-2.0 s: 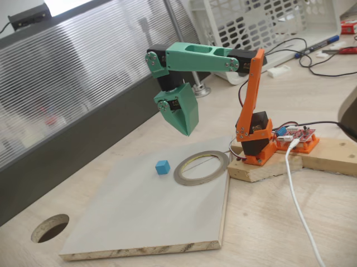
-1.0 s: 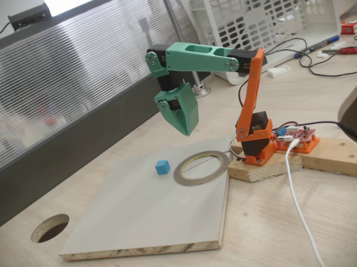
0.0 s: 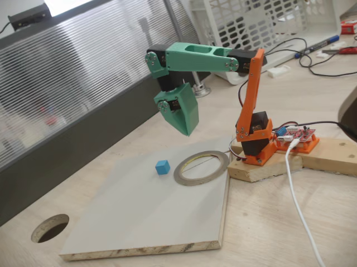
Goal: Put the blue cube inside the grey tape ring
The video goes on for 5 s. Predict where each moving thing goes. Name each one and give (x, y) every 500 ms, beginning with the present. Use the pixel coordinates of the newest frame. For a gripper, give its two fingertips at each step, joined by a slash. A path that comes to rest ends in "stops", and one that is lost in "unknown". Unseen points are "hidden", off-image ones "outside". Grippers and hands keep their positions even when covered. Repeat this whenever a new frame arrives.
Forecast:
gripper: (197, 141)/(198, 140) (179, 165)/(179, 164) (158, 170)/(158, 170) (153, 167)/(154, 167) (148, 160)/(149, 160) (162, 160)/(169, 153) (167, 151)/(190, 126) (170, 162)/(192, 134) (167, 168)/(189, 139) (168, 168)/(189, 141) (172, 174)/(178, 167)

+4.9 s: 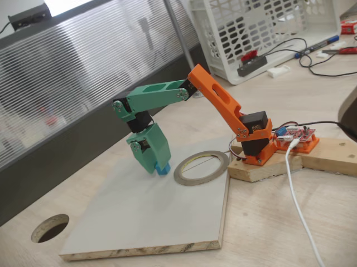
blue cube: (162, 167) (163, 162) (154, 140) (161, 138) (177, 149) (192, 159) (200, 164) stops
gripper: (172, 174)/(180, 163) (172, 174)/(177, 167) (154, 147)/(160, 142) (171, 148)/(177, 142) (203, 169)/(208, 162) (204, 170)/(208, 164) (204, 170)/(208, 164) (210, 172)/(214, 165) (214, 167)/(228, 144) (212, 158)/(233, 122) (190, 131)/(216, 100)

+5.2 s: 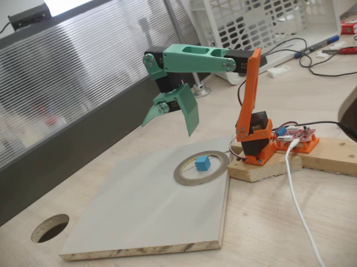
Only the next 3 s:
gripper: (189, 130)/(215, 99) (198, 136)/(220, 107) (205, 143)/(206, 141) stops

